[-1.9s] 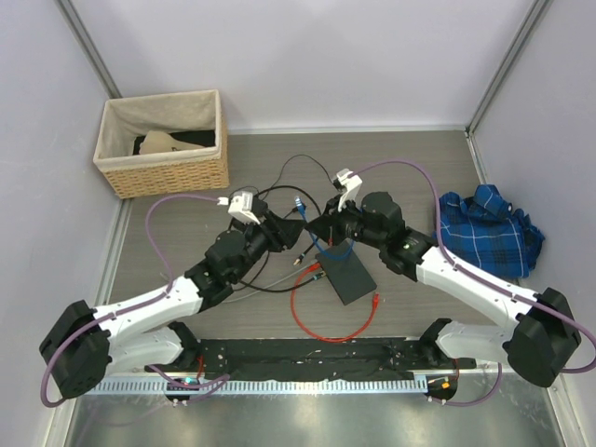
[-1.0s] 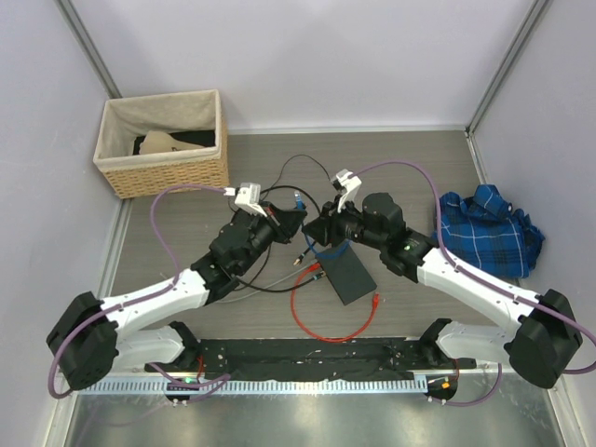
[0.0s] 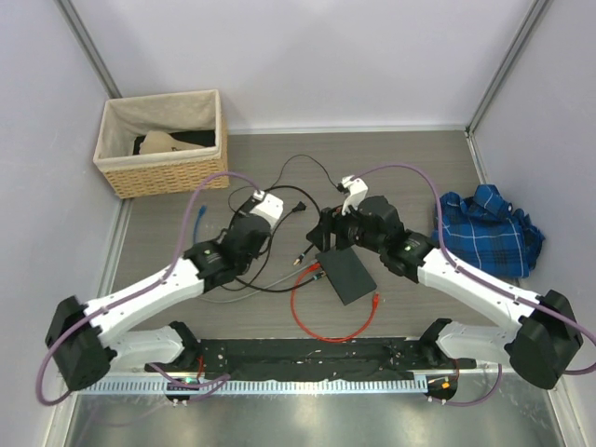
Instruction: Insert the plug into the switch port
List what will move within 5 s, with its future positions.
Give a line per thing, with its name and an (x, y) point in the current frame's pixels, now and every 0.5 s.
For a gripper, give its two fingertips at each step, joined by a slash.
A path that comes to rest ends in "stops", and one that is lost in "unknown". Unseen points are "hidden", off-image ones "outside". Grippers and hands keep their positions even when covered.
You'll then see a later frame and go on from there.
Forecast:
blue ethernet cable: (201, 237) (221, 247) (223, 249) (234, 261) (254, 274) (257, 273) (258, 273) (255, 275) (243, 282) (243, 279) (248, 277)
robot's left gripper: (250, 230)/(250, 230) (277, 251)/(277, 251) (280, 254)/(280, 254) (281, 255)/(282, 256) (272, 234)/(292, 246) (290, 251)/(301, 261) (302, 253)/(304, 255) (297, 255)/(298, 256) (294, 278)/(295, 279) (304, 282)/(304, 282) (317, 283)/(317, 283)
robot's right gripper: (307, 236)/(327, 227) (297, 238)/(314, 236) (283, 236)/(296, 237) (285, 239)/(286, 239) (299, 245)/(300, 244) (303, 237)/(304, 236) (304, 236)/(305, 236) (306, 240)/(310, 237) (325, 237)/(341, 235) (339, 257)/(356, 264) (330, 261)/(343, 272)

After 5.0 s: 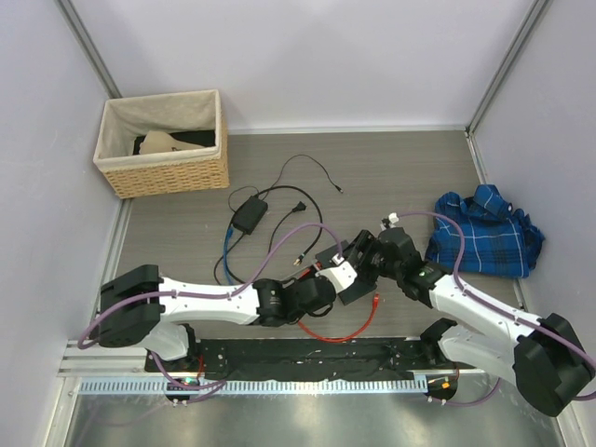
blue ethernet cable: (248, 277) (249, 277) (250, 277) (254, 280) (260, 284) (261, 285) (261, 289) stops
robot's left gripper: (316, 283)/(316, 284) (320, 282)/(320, 282) (322, 280)/(322, 280) (303, 264)/(319, 279) (317, 272)/(327, 285) (322, 276)/(322, 276) (319, 283)/(319, 283) (324, 292)/(324, 292) (318, 294)/(318, 294) (323, 292)/(324, 293) (325, 293)/(325, 294)
robot's right gripper: (331, 261)/(344, 272) (326, 264)/(334, 272) (329, 268)/(331, 269) (332, 272)/(333, 272) (328, 265)/(329, 266) (328, 265)/(328, 265) (334, 253)/(350, 262) (363, 249)/(387, 258) (353, 255)/(377, 262) (348, 252)/(370, 259) (346, 253)/(368, 260)

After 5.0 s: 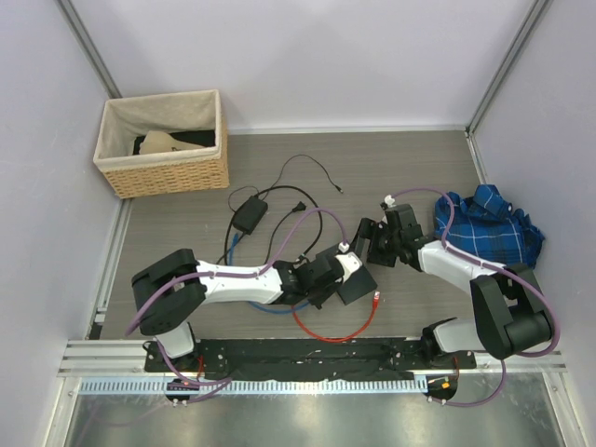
blue ethernet cable: (263, 291) (263, 289) (262, 288) (260, 287) (255, 279) (253, 278) (247, 280) (242, 282) (216, 277) stops
black network switch: (346, 272) (346, 271) (344, 270) (341, 267) (339, 265) (336, 262) (334, 275) (324, 282) (292, 283) (288, 283) (287, 282)
red ethernet cable: (328, 312) (328, 312) (328, 311) (326, 308) (315, 298) (313, 299) (307, 308) (295, 313) (262, 312) (257, 311) (256, 311)
black ethernet cable: (274, 239) (274, 239) (274, 239) (272, 237) (274, 222) (269, 224) (267, 228) (264, 230) (251, 231) stops
grey ethernet cable: (238, 291) (238, 291) (238, 291) (237, 291) (231, 280) (229, 279) (226, 281) (219, 279) (192, 273) (188, 272) (187, 272)
robot's left gripper: (325, 293)/(325, 294) (325, 291)/(325, 291) (326, 289)/(326, 289) (323, 286)/(324, 287) (316, 276)/(317, 276) (317, 276)/(317, 277) (308, 282)/(313, 287) (285, 248)/(311, 261) (225, 222)/(255, 222) (228, 211)/(257, 216) (238, 205)/(266, 211)
robot's right gripper: (346, 253)/(368, 260) (342, 256)/(361, 262) (340, 255)/(358, 261) (333, 253)/(351, 258) (337, 257)/(355, 263) (330, 250)/(349, 256) (327, 263)/(347, 268) (325, 273)/(346, 278) (291, 279)/(310, 282) (327, 248)/(350, 249) (352, 242)/(375, 243)

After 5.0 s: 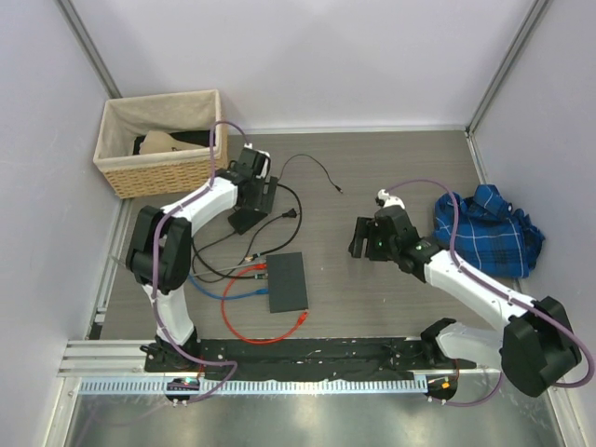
black power adapter with cord: (251, 217) (252, 216) (252, 216) (252, 216) (258, 218) (271, 220) stops
robot's left gripper: (238, 203)/(265, 209) (226, 208)/(256, 212) (207, 230)/(238, 234) (200, 227)/(232, 229) (199, 227)/(231, 228) (202, 227)/(234, 228) (230, 235)/(259, 239) (277, 252)/(302, 260) (299, 261)/(318, 268) (309, 257)/(325, 263) (320, 258)/(321, 258)
robot's right gripper: (351, 248)/(374, 250) (343, 199)/(356, 196) (336, 192)/(344, 188) (337, 188)/(337, 187) (405, 174)/(405, 174) (494, 161)/(494, 161) (372, 247)/(372, 247) (336, 251)/(337, 251) (325, 256)/(325, 256) stops

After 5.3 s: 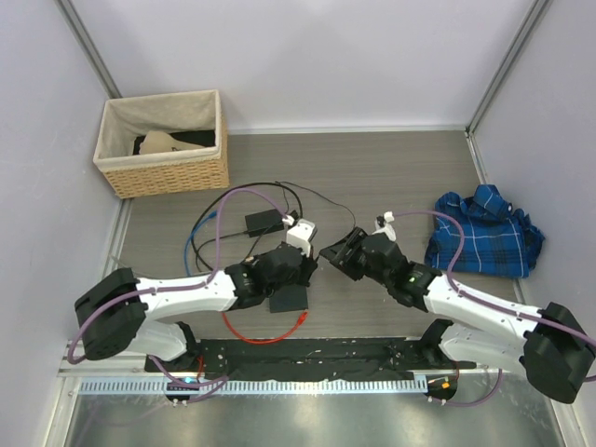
blue ethernet cable: (211, 277) (211, 277) (211, 277) (211, 277) (211, 277) (211, 277) (211, 277) (211, 277) (211, 277) (201, 262) (198, 258)
black network switch: (287, 282) (287, 282) (287, 282) (287, 282) (287, 282) (287, 282) (287, 282) (287, 282) (287, 282) (273, 286) (269, 287)
red ethernet cable: (256, 311) (256, 311) (256, 311) (256, 311) (256, 311) (256, 311) (256, 311) (256, 311) (256, 311) (239, 311) (234, 311)
grey ethernet cable: (187, 272) (187, 272) (187, 272) (187, 272) (187, 272) (187, 272) (187, 272) (187, 272) (187, 272) (176, 265) (173, 264)
robot's left gripper: (316, 263)/(316, 263) (307, 269)/(307, 270) (311, 276)/(311, 276) (311, 275)/(311, 275) (312, 276)/(312, 277) (311, 278)/(312, 278) (310, 276)/(310, 276) (274, 245)/(301, 263) (252, 263)/(284, 265) (251, 267)/(284, 269) (246, 262)/(278, 264)
robot's right gripper: (321, 251)/(332, 260) (321, 259)/(337, 248) (312, 272)/(317, 255) (315, 275)/(318, 261) (315, 273)/(316, 268) (313, 278)/(314, 272) (313, 274)/(313, 274) (318, 267)/(318, 266) (318, 280)/(318, 280) (296, 294)/(296, 294) (301, 281)/(301, 281)

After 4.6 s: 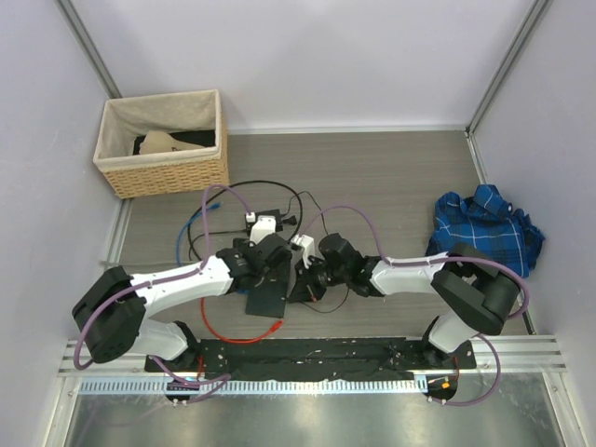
robot's right gripper: (291, 297)/(291, 297) (305, 275)/(306, 275) (305, 272)/(305, 272) (298, 271)/(298, 271) stops

